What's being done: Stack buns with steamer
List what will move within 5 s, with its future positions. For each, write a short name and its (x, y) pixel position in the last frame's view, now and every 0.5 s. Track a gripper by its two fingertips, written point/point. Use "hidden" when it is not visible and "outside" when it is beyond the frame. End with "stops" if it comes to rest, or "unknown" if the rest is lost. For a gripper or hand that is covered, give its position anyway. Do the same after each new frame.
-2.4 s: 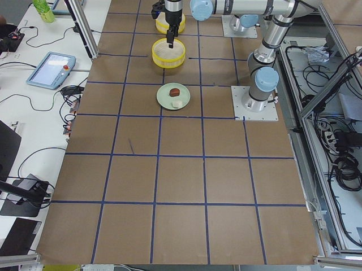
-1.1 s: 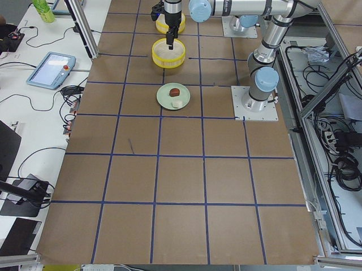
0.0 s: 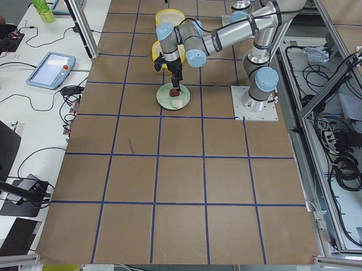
white bun: (177, 104) (177, 104) (174, 99) (170, 94) (167, 88) (166, 65) (165, 49) (164, 51) (163, 52) (162, 53) hidden
yellow steamer tier: (170, 21) (170, 21) (170, 21) (170, 21) (170, 21) (169, 19) (168, 18) (166, 19) (164, 20) (164, 25) (166, 33)
left gripper: (178, 91)/(176, 86) (177, 101)/(175, 97) (175, 98)/(173, 94) (172, 93)/(171, 89) (169, 88)/(169, 85) (168, 65)/(168, 62) (168, 51)/(167, 48) (168, 59)/(167, 56) (168, 68)/(167, 64) (169, 77)/(168, 72) (173, 86)/(172, 82)
right gripper: outside (169, 11)/(169, 8) (169, 11)/(169, 8) (170, 12)/(169, 9) (170, 12)/(170, 10) (171, 10)/(170, 8) (171, 9)/(170, 6) (170, 9)/(170, 7) (170, 10)/(169, 8) (171, 15)/(170, 12) (174, 23)/(173, 21)

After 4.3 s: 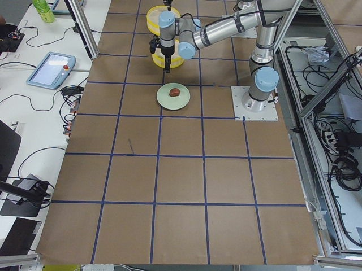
brown bun: (175, 92) (175, 92) (175, 92) (171, 90) (165, 79) (160, 63) (158, 44) (161, 38) (162, 39) stops
yellow steamer tier: (163, 21) (165, 30) (166, 38) (167, 42) (168, 43) stops
left gripper: (167, 73)/(167, 68) (171, 82)/(171, 78) (175, 91)/(174, 87) (172, 90)/(172, 87) (167, 79)/(167, 76) (162, 63)/(162, 60) (161, 44)/(161, 41) (165, 38)/(165, 35) (166, 38)/(167, 34) (168, 38)/(168, 34) (170, 38)/(170, 34)
right gripper: (170, 11)/(169, 8) (172, 20)/(172, 17) (175, 29)/(175, 26) (176, 32)/(176, 29) (177, 32)/(176, 29) (177, 33)/(176, 29) outside outside outside outside outside

